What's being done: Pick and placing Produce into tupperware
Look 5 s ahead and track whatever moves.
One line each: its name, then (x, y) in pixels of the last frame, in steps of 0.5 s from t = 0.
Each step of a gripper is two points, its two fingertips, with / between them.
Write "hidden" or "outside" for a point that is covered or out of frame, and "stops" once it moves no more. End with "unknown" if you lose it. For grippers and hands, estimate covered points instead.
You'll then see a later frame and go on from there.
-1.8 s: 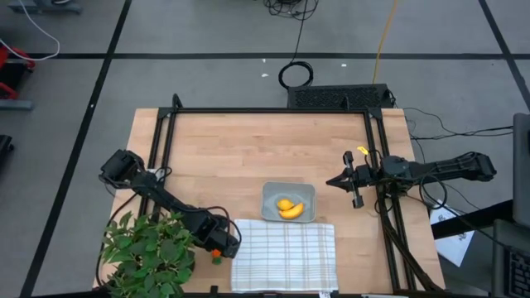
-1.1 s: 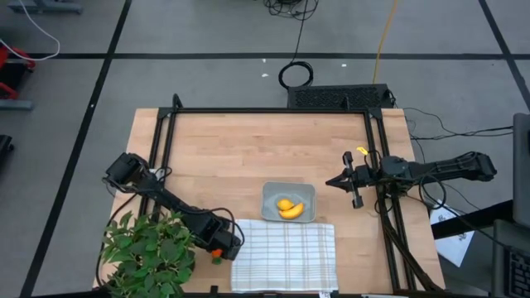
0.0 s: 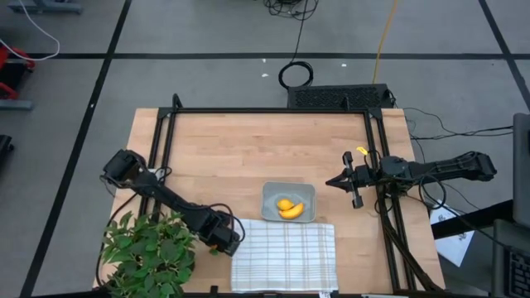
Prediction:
orange toy carrot: (214, 245) (220, 217) (235, 190) (249, 180) (261, 175) (269, 171) (273, 174) (275, 178) (275, 180) (276, 172) (277, 168)
robot's left gripper: (216, 244)/(223, 248) (219, 217)/(225, 222) (233, 186)/(239, 192) (249, 171)/(253, 179) (265, 168)/(269, 177) (274, 165)/(276, 174) (279, 170)/(279, 179) (281, 174)/(281, 183) (281, 177)/(280, 186) (281, 168)/(282, 177) (281, 165)/(281, 174)
robot's right gripper: (326, 183)/(326, 183) (326, 182)/(326, 182) (326, 182)/(326, 182) (330, 164)/(330, 164) (331, 155)/(331, 155) (327, 158)/(327, 158) (329, 160)/(329, 160) (337, 158)/(337, 158) stops

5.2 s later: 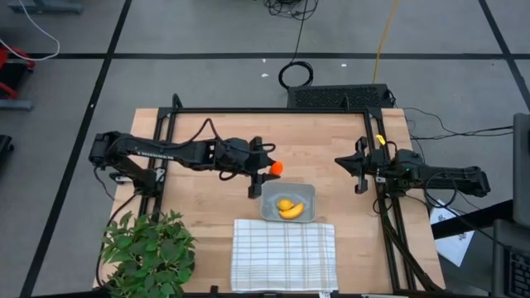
orange toy carrot: (276, 169) (278, 182) (281, 195) (281, 193) (280, 195) (279, 197) stops
robot's left gripper: (280, 166)/(280, 176) (285, 174)/(285, 183) (286, 191)/(284, 200) (285, 191)/(284, 200) (285, 191)/(283, 200) (286, 191)/(285, 199) (284, 191)/(283, 199) (284, 192)/(283, 200) (282, 193)/(282, 201) stops

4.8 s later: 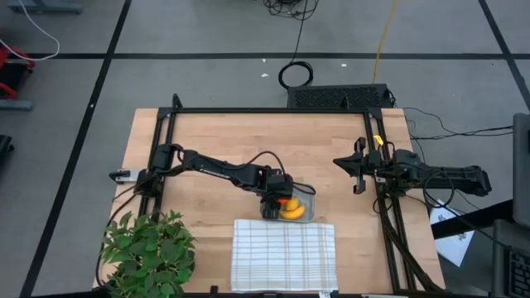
robot's left gripper: (282, 194)/(281, 205) (283, 194)/(281, 204) (282, 189)/(280, 197) (272, 179)/(272, 180) (253, 162)/(253, 162) (238, 173)/(238, 173) (220, 180)/(220, 180) (209, 183)/(209, 183) (209, 175)/(209, 175) (210, 176)/(210, 176) (209, 180)/(209, 180)

